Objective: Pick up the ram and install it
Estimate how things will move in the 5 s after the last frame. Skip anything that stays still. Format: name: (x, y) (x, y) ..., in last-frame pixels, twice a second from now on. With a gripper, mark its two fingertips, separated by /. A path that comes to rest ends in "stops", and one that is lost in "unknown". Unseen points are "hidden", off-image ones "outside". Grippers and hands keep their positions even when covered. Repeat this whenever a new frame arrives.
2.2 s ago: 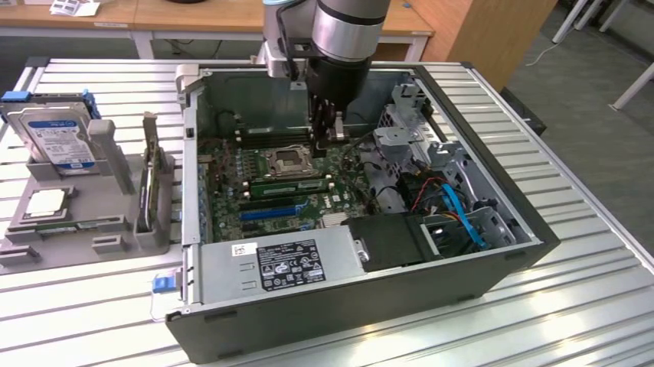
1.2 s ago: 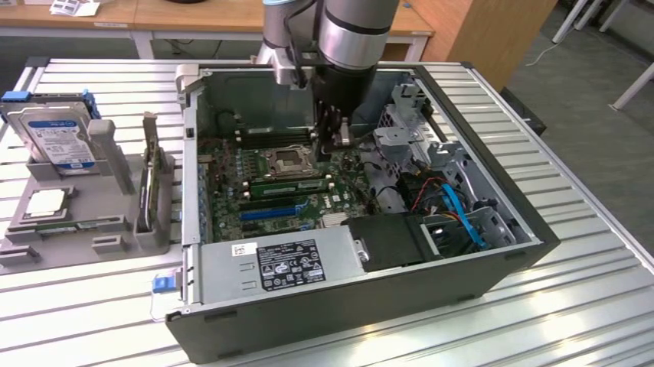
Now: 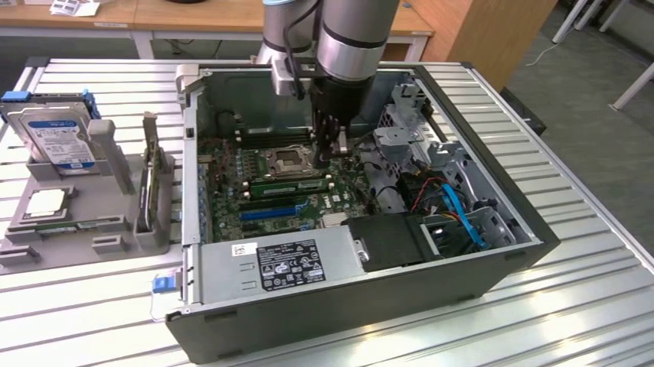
gripper: (320, 165)/(320, 165) (319, 169)/(319, 169) (318, 173)/(318, 173) (320, 175)/(321, 175) (322, 175)/(322, 175) stops

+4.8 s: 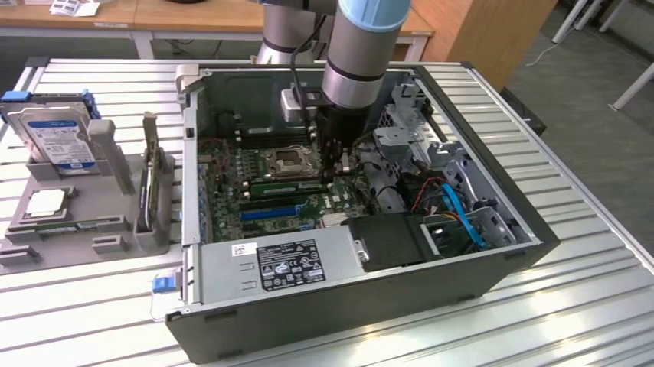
gripper: (324, 182)/(324, 182) (316, 178)/(316, 178) (304, 178)/(304, 178) (290, 179)/(290, 179) (276, 180)/(276, 181) (263, 182)/(263, 182) (261, 184)/(261, 184) (260, 188)/(260, 188) (262, 188)/(262, 188) (270, 183)/(270, 183) (272, 174)/(272, 174)

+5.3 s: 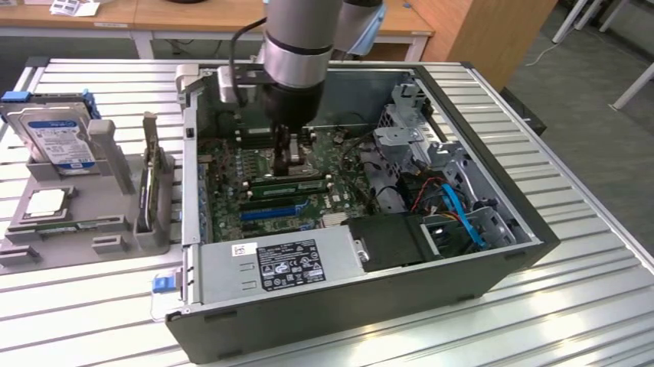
gripper: (278, 173)/(279, 173) (288, 171)/(289, 171) (296, 170)/(296, 170) (300, 169)/(300, 169) (304, 169)/(304, 169) (307, 161)/(307, 161) (309, 151)/(309, 151) (310, 140)/(311, 140) (312, 134)/(312, 134) stops

